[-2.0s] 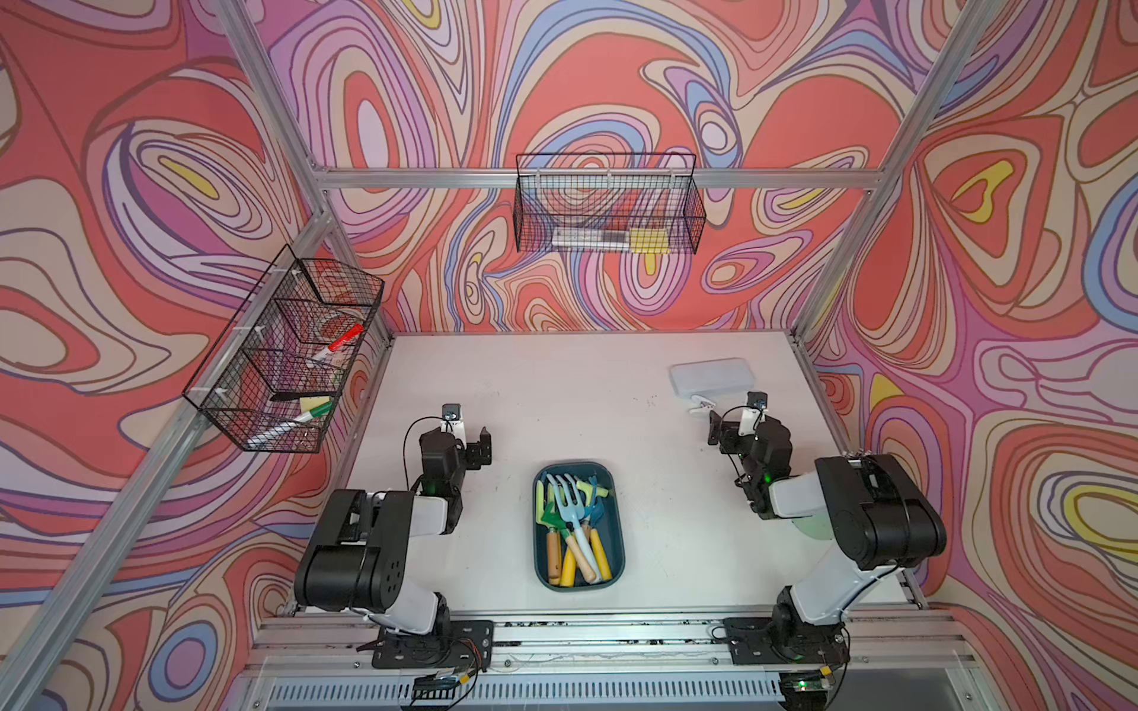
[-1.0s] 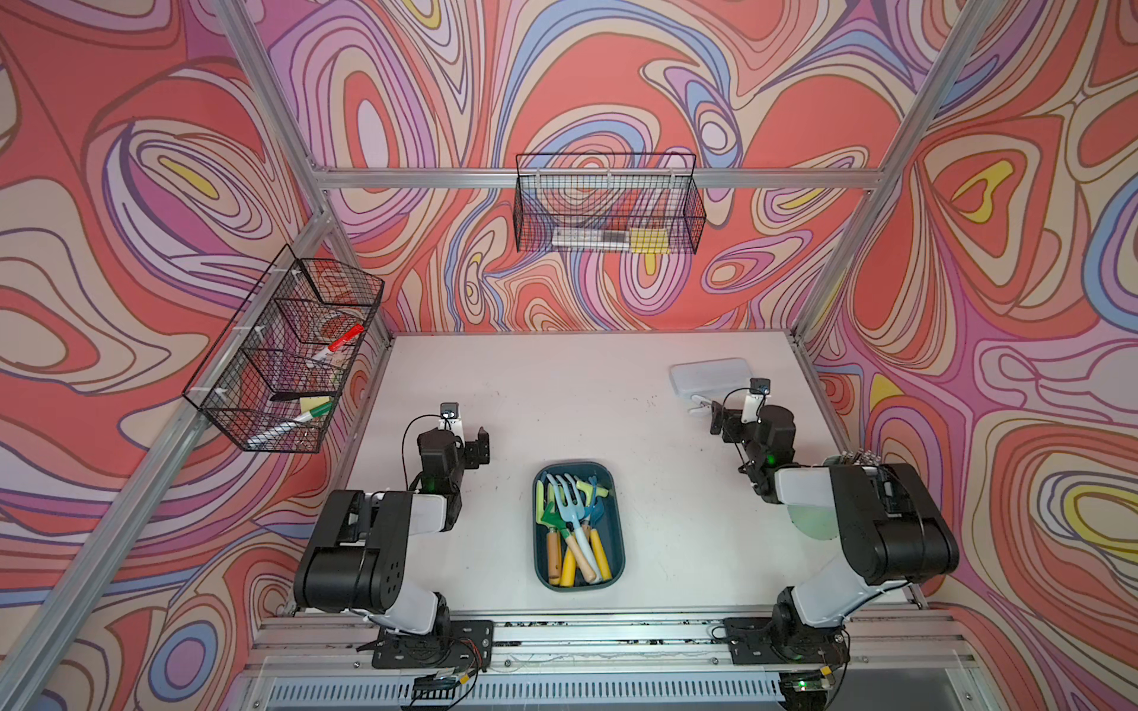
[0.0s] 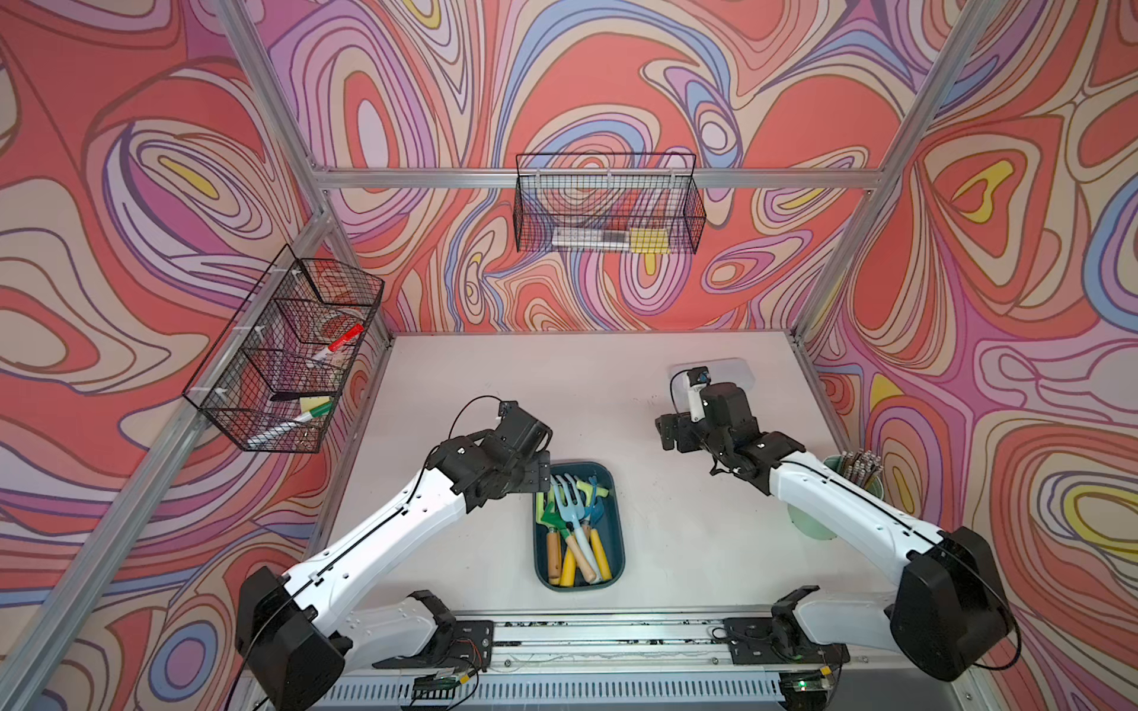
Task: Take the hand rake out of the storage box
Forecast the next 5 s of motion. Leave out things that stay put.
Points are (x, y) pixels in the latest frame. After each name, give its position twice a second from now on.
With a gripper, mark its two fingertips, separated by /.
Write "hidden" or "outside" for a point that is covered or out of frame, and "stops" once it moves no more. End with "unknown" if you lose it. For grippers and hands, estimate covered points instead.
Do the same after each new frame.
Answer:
light blue hand fork: (574, 521) (574, 521) (574, 521) (576, 521) (580, 514) (584, 495) (573, 483) (562, 482) (557, 476) stops
robot's left gripper: (498, 471)/(541, 469) (463, 487)/(510, 475) (459, 478)/(506, 466) (459, 475)/(507, 463) (464, 473)/(512, 464) (504, 444)/(545, 432) (533, 446)/(554, 433) (538, 443)/(541, 441) (531, 439)/(533, 438) (537, 422)/(538, 421) (528, 429)/(530, 427)
robot's right gripper: (658, 422)/(699, 416) (586, 518)/(609, 505) (574, 529)/(588, 523) (570, 533)/(582, 528) (577, 526)/(584, 523) (582, 506)/(589, 503) (566, 488)/(573, 485) (554, 486)/(561, 483) (543, 483)/(563, 474) (548, 451)/(568, 443) (558, 454)/(576, 447)

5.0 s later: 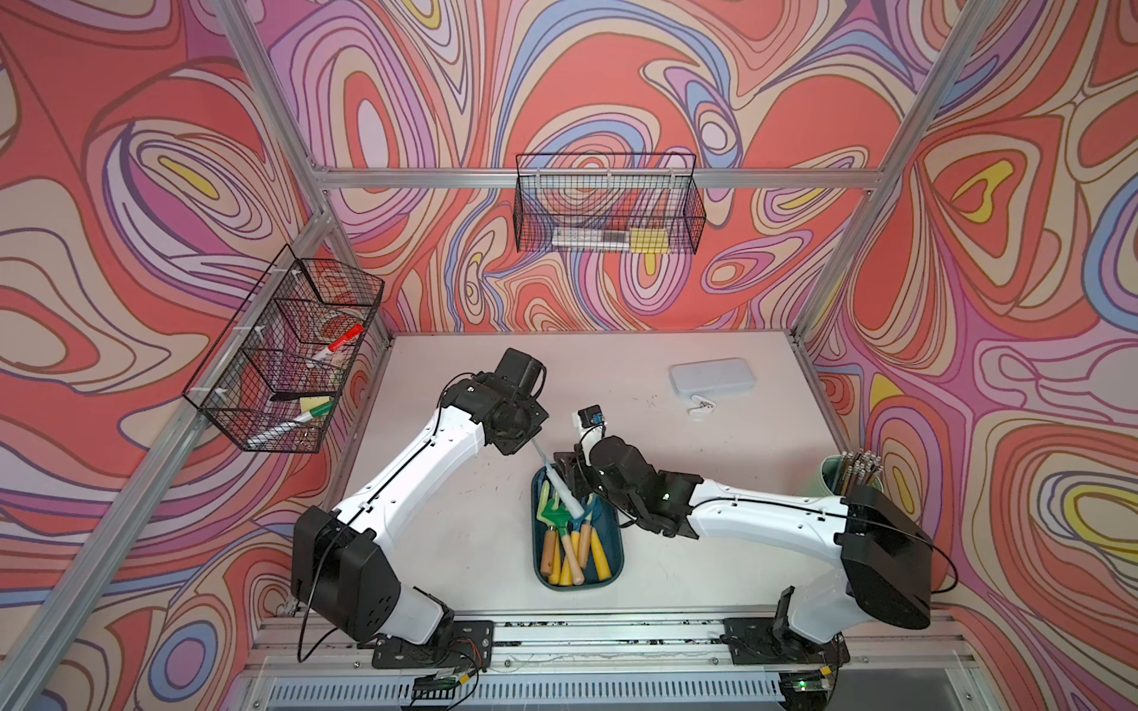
light blue hand fork: (553, 469) (555, 467) (555, 467) (556, 467) (611, 443) (690, 452) (684, 470) (679, 468) stops
robot's left gripper: (529, 430)/(531, 428) (531, 421)/(532, 419) (531, 424)/(533, 423) (531, 428)/(533, 424) (505, 423)/(524, 403) (484, 437)/(508, 422) (487, 433)/(511, 420) (487, 434)/(510, 421) (486, 434)/(510, 421) (485, 433)/(509, 420) (504, 450)/(530, 444)
robot's right gripper: (556, 455)/(575, 447) (536, 455)/(550, 445) (537, 448)/(547, 441) (543, 443)/(545, 442) (582, 428)/(584, 428) (699, 434)/(701, 435) (689, 456)/(690, 457) (686, 453)/(688, 454) (687, 460)/(692, 464) (679, 450)/(690, 457) (679, 447)/(696, 453)

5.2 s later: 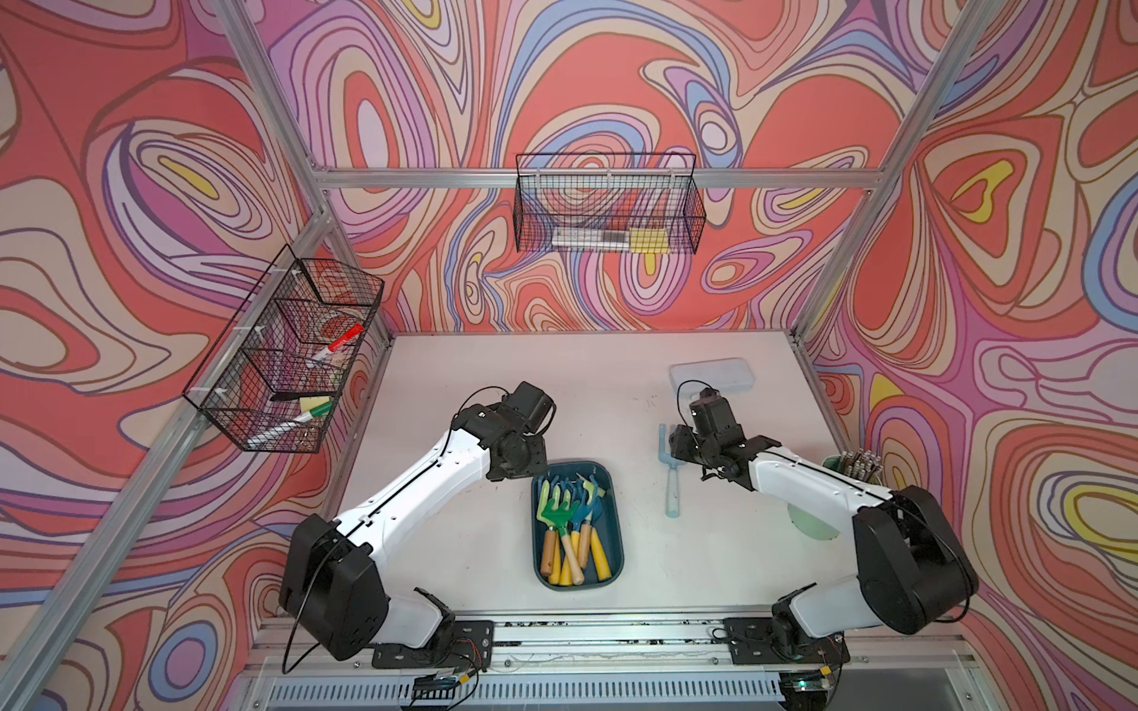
dark green rake with wooden handle: (564, 539) (564, 539) (565, 539) (568, 534) (583, 505) (623, 447) (638, 444) hidden hidden hidden hidden
robot's left gripper: (510, 468)/(538, 464) (503, 469)/(530, 463) (498, 455)/(526, 448) (496, 454)/(523, 446) (493, 444)/(521, 436) stops
robot's right gripper: (671, 440)/(690, 444) (593, 500)/(612, 495) (562, 548)/(582, 541) (566, 553)/(574, 551) (566, 528)/(575, 526) (626, 448)/(634, 450) (633, 466)/(641, 467) (634, 471)/(642, 473) (643, 476)/(651, 478) stops

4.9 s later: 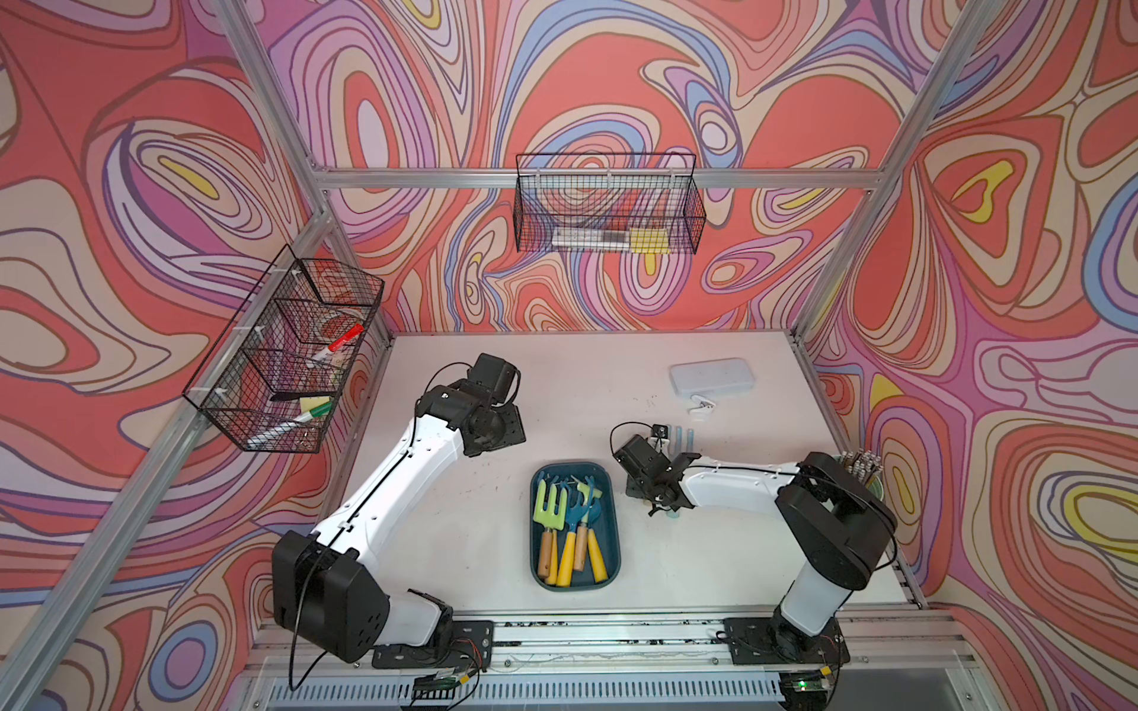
robot's left gripper: (488, 440)/(516, 432) (486, 440)/(514, 431) (486, 440)/(514, 431) (487, 442)/(515, 433) (488, 445)/(516, 436) (487, 444)/(515, 435) (486, 445)/(515, 435) (529, 479)/(558, 481) (535, 520)/(558, 524) (536, 534)/(556, 539) (537, 538)/(552, 541)
robot's right gripper: (640, 479)/(654, 482) (635, 477)/(655, 480) (667, 477)/(687, 480) (673, 483)/(691, 485) (676, 486)/(691, 488) (682, 490)/(694, 491) (679, 487)/(701, 488) (677, 453)/(702, 454) stops

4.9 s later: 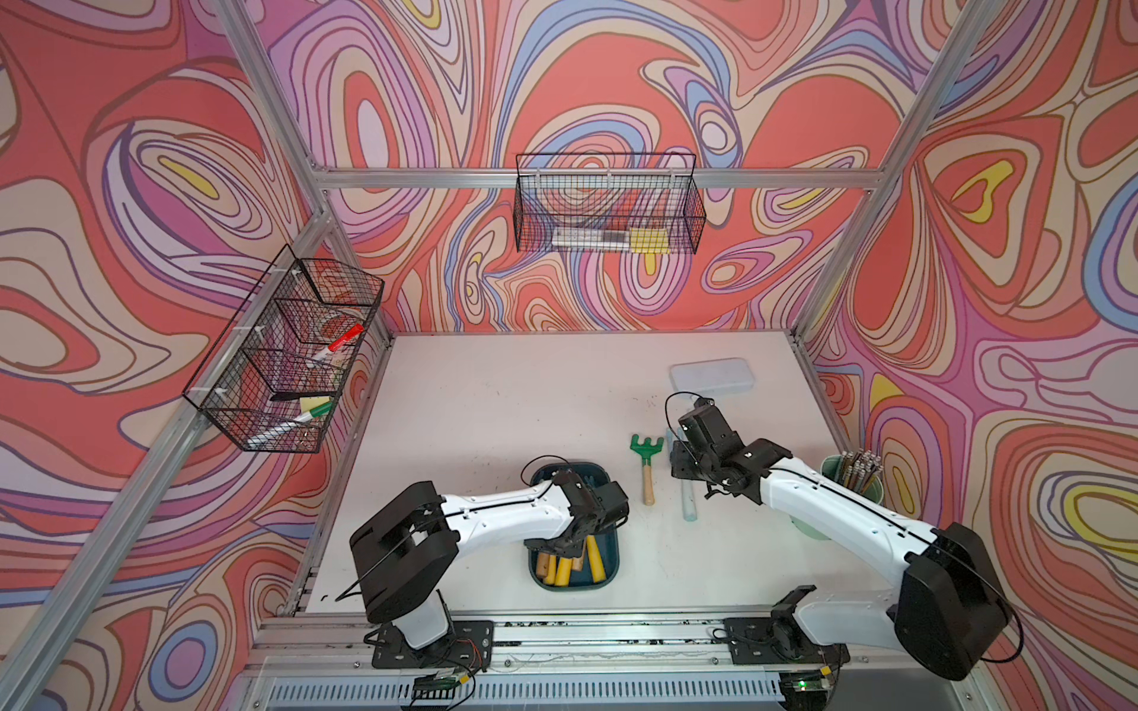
dark teal storage box: (573, 524) (553, 510) (535, 487) stops
lime green fork with wooden handle: (548, 528) (533, 515) (523, 482) (523, 482) (520, 482) (550, 468) (599, 461) (615, 464) stops
robot's left gripper: (536, 538)/(554, 542) (523, 524)/(535, 525) (512, 492)/(525, 491) (511, 491)/(527, 491) (508, 498)/(519, 498) (509, 472)/(520, 472) (599, 471)/(610, 472) (611, 477)/(621, 476) stops

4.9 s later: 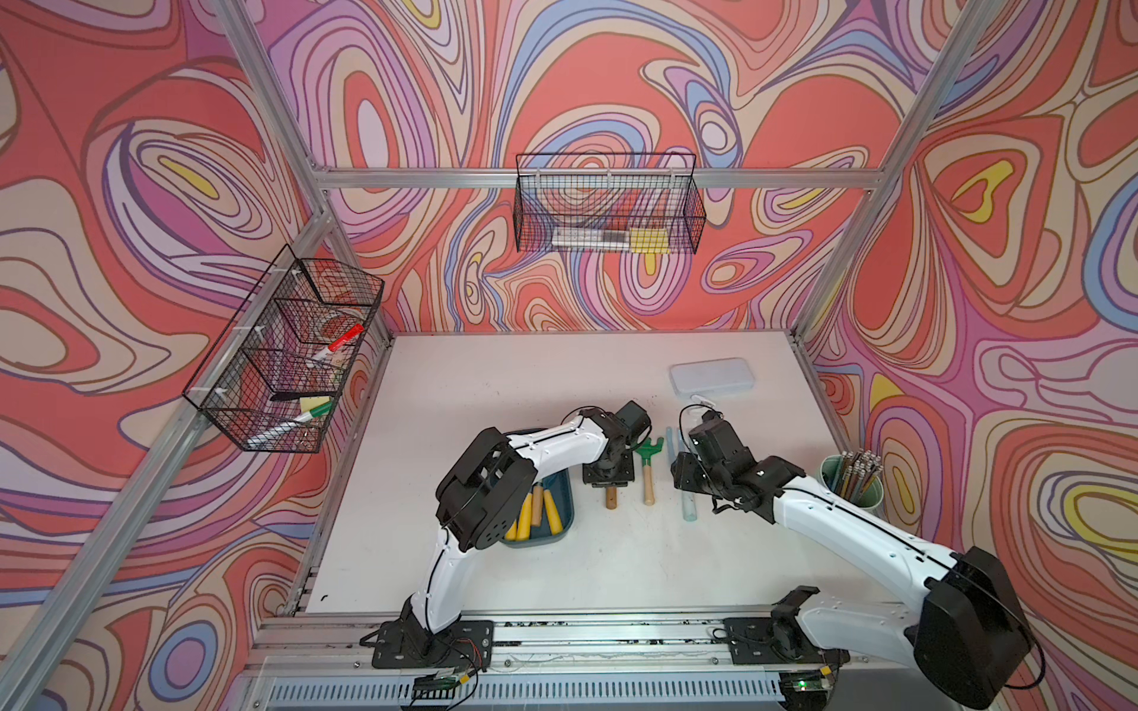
dark teal storage box: (532, 487) (532, 487) (532, 487) (532, 487) (532, 487) (526, 481) (510, 445) (481, 423) (490, 418) stops
robot's left gripper: (607, 483)/(618, 483) (602, 481)/(620, 480) (557, 454)/(575, 451) (503, 493)/(520, 490) (502, 504)/(518, 503) (502, 503)/(511, 502) (492, 460)/(500, 458) (465, 436)/(473, 433) (493, 413)/(498, 411) (473, 438)/(489, 434) (466, 429)/(483, 427)

